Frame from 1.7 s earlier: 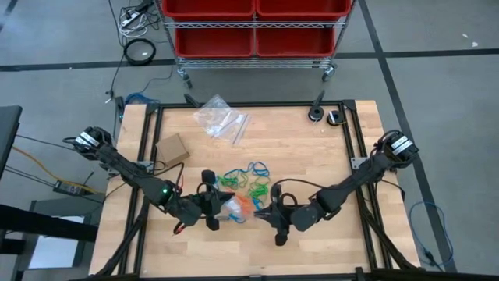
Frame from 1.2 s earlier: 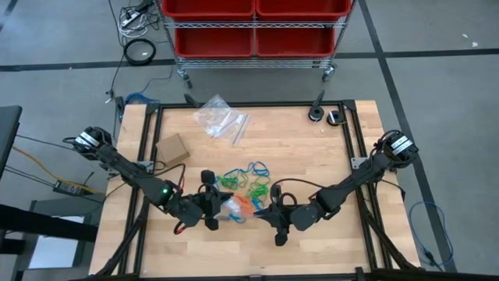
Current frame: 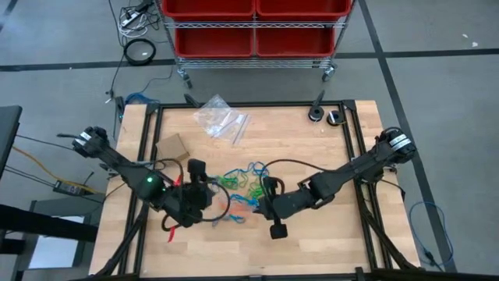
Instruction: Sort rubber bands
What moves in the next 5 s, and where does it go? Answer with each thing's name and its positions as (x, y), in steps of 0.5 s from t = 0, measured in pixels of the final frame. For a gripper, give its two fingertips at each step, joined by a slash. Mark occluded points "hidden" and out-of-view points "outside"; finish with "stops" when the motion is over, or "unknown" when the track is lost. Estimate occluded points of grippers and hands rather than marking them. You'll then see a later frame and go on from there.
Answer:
clear bag of orange rubber bands: (225, 209) (234, 206) (242, 204) (246, 204) (244, 196) (244, 204) stops
robot's left gripper: (217, 179)/(216, 193) (228, 194)/(225, 210) (245, 190)/(244, 204) (244, 193)/(244, 201) (240, 200)/(240, 201) (241, 200)/(241, 200) (241, 201)/(241, 201) (241, 203)/(240, 206) (238, 205)/(238, 206) (237, 205)/(237, 205) (225, 203)/(225, 203)
robot's right gripper: (254, 212)/(254, 212) (249, 207)/(249, 207) (244, 201)/(244, 201) (245, 199)/(245, 199) (247, 200)/(247, 200) (244, 204)/(244, 203) (245, 204)/(245, 204) (247, 205)/(247, 205) (246, 204)/(246, 204) (246, 203)/(246, 203) (249, 200)/(249, 200)

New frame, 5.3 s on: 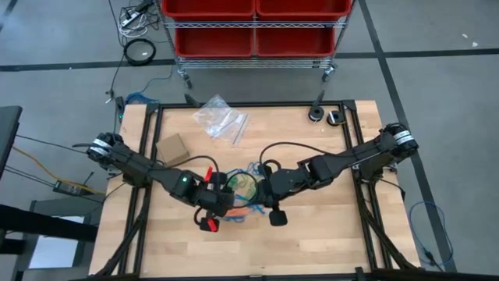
robot's left gripper: (227, 205)/(227, 205) (234, 205)/(234, 205) (236, 207)/(236, 207) (238, 206)/(238, 206) (235, 207)/(235, 207) (234, 208)/(233, 209) (238, 209)/(238, 209) (239, 209)/(239, 210) (236, 208)/(236, 209) (232, 208)/(231, 211) (228, 210)/(228, 211)

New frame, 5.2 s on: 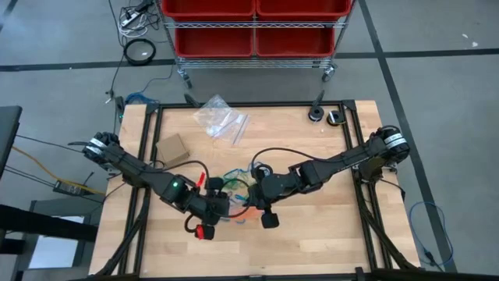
clear bag of orange rubber bands: (241, 211) (241, 209) (240, 208) (238, 208) (238, 204) (236, 188) (234, 173) (292, 178) (315, 223) (335, 244) (335, 244)
robot's left gripper: (225, 210)/(225, 213) (222, 209)/(222, 210) (218, 205)/(217, 215) (217, 212)/(217, 213) (214, 199)/(215, 210) (197, 186)/(201, 199) (204, 203)/(208, 215) (204, 201)/(208, 213) (204, 199)/(208, 210) (205, 201)/(209, 212) (208, 197)/(213, 207)
robot's right gripper: (244, 206)/(244, 206) (243, 205)/(243, 205) (243, 205)/(243, 205) (243, 205)/(243, 205) (244, 196)/(244, 196) (244, 161)/(244, 161) (240, 162)/(240, 162) (276, 195)/(276, 195) (328, 218)/(328, 218) (353, 245)/(353, 245) (344, 229)/(344, 229)

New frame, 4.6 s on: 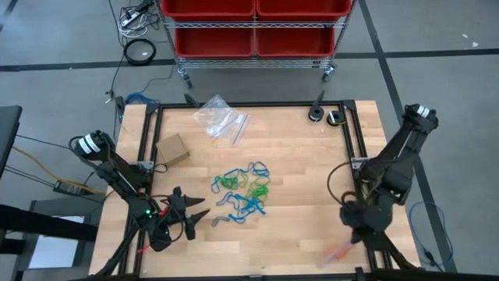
clear bag of orange rubber bands: (339, 248) (334, 244) (330, 235) (326, 227) (326, 224) (323, 220) stops
robot's left gripper: (205, 200)/(210, 211) (208, 197)/(213, 207) (209, 197)/(214, 207) (210, 199)/(214, 210) (210, 200)/(214, 211) (210, 202)/(214, 213) (210, 202)/(214, 212) (215, 193)/(220, 205) (232, 158)/(237, 169) (228, 134)/(232, 143) (239, 130)/(243, 139)
robot's right gripper: (352, 243)/(352, 243) (342, 230)/(342, 230) (337, 212)/(337, 212) (338, 210)/(338, 210) (340, 207)/(341, 205) (339, 198)/(341, 194) (311, 201)/(311, 195) (279, 193)/(280, 187) (258, 174)/(259, 169) (257, 157)/(258, 152) (258, 150)/(259, 145)

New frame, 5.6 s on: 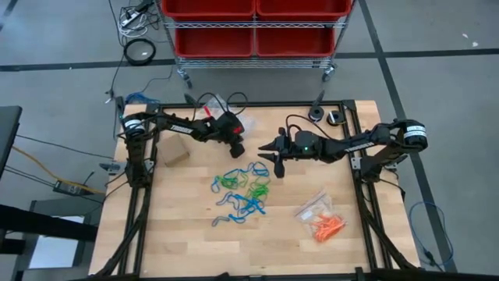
empty clear zip bag: (235, 125) (246, 128) (242, 145) (249, 159) (251, 165) (251, 166) (251, 167) (252, 168) (251, 170) stops
robot's left gripper: (242, 138)/(242, 140) (246, 139)/(246, 139) (245, 150)/(245, 150) (249, 159)/(249, 159) (250, 165)/(250, 165) (250, 166)/(250, 166) (250, 166)/(250, 166) (250, 166)/(250, 166) (254, 163)/(253, 164) stops
robot's right gripper: (258, 155)/(259, 150) (260, 161)/(260, 157) (259, 165)/(259, 160) (260, 162)/(260, 157) (260, 161)/(260, 156) (259, 162)/(259, 157) (258, 163)/(258, 158) (260, 162)/(260, 162) (259, 164)/(259, 164) stops

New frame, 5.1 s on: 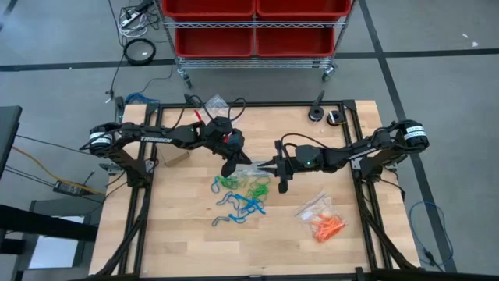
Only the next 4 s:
empty clear zip bag: (249, 174) (249, 174) (249, 174) (249, 173) (251, 168) (254, 164) (255, 163) (255, 160) (254, 158)
robot's left gripper: (251, 163)/(251, 163) (249, 162)/(249, 162) (247, 166)/(247, 166) (250, 166)/(250, 166) (246, 159)/(246, 159) (249, 159)/(249, 159) (248, 159)/(248, 161) (237, 150)/(235, 158) (232, 148)/(230, 158)
robot's right gripper: (258, 168)/(257, 167) (259, 175)/(258, 170) (262, 167)/(262, 161) (263, 173)/(262, 165) (263, 169)/(262, 161) (260, 164)/(259, 160) (259, 162)/(259, 162) (258, 160)/(258, 160) (257, 158)/(257, 158)

